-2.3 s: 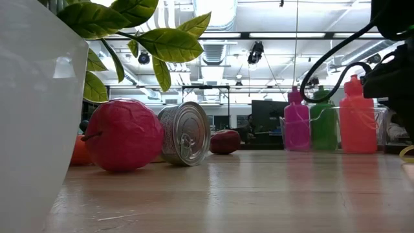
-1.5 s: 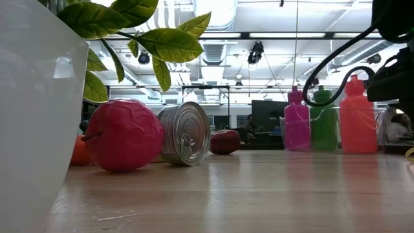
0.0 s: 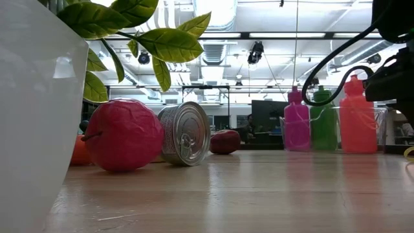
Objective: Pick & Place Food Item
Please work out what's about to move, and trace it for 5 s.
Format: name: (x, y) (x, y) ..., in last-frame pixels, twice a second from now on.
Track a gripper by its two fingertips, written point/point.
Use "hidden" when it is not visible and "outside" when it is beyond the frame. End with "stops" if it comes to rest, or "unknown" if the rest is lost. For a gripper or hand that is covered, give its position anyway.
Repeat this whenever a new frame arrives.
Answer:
yellow plastic bottle: hidden (413, 145) (401, 127) (379, 97) (358, 67) (347, 66) (337, 65) (328, 66) (324, 72) (320, 77) (323, 88)
robot's right gripper: outside outside (373, 109)/(393, 109) (341, 59)/(357, 62) (316, 27)/(327, 30) (310, 14)/(321, 14) (309, 28)/(323, 26) (300, 33)/(314, 31) (293, 38)/(308, 36) (297, 46)/(313, 42) (302, 56)/(318, 54)

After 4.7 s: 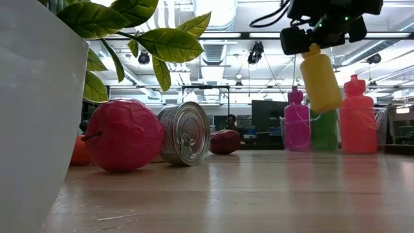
yellow plastic bottle: (320, 80) (324, 94) (328, 105) (329, 109) (330, 113) (331, 117) stops
robot's right gripper: (299, 50)/(315, 47) (305, 61)/(320, 58) (312, 73)/(328, 72) (312, 76)/(328, 75) (312, 78)/(328, 77) (309, 78)/(330, 77) (299, 54)/(321, 53) (301, 10)/(319, 12) outside outside outside

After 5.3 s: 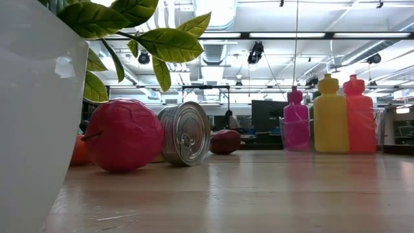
robot's left gripper: (80, 26)/(80, 26) (80, 26)/(80, 26) (80, 26)/(80, 26) (80, 26)/(80, 26) (80, 26)/(80, 26) (78, 24)/(78, 24) (91, 16)/(91, 16) (91, 40)/(91, 40) (91, 44)/(91, 44) stops
robot's right gripper: outside outside (299, 8)/(295, 5) outside outside/(282, 1) (293, 16)/(276, 23) (279, 19)/(270, 28) (252, 43)/(259, 50) (249, 53)/(256, 59) (253, 57)/(249, 55) (234, 79)/(228, 79)

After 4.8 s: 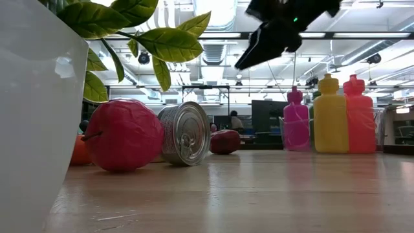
dark red oblong fruit: (224, 142) (224, 142) (224, 142) (224, 142) (225, 142) (225, 142) (226, 142) (226, 142) (222, 128) (217, 104) (203, 83)
robot's right gripper: (240, 68)/(236, 67) (229, 92)/(221, 91) (224, 112)/(217, 112) (223, 130)/(216, 129) (225, 139)/(218, 139) (226, 141)/(219, 141) (226, 142)/(221, 141) (226, 142)/(221, 141) (224, 133)/(220, 133) (217, 101)/(213, 103) (209, 77)/(204, 81)

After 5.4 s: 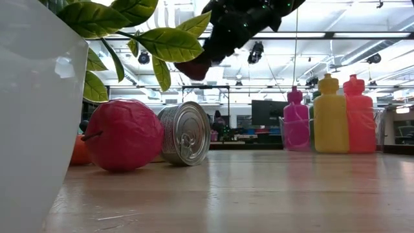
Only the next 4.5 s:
dark red oblong fruit: (192, 66) (183, 57) (177, 41) (164, 43) (144, 61) (128, 79) (118, 100) (120, 114) (120, 115) hidden
robot's right gripper: (192, 59)/(190, 63) (184, 46)/(181, 52) (182, 31)/(180, 37) (175, 29)/(175, 35) (140, 47)/(145, 53) (125, 71)/(132, 77) (117, 90)/(125, 96) (118, 104)/(126, 109) stops

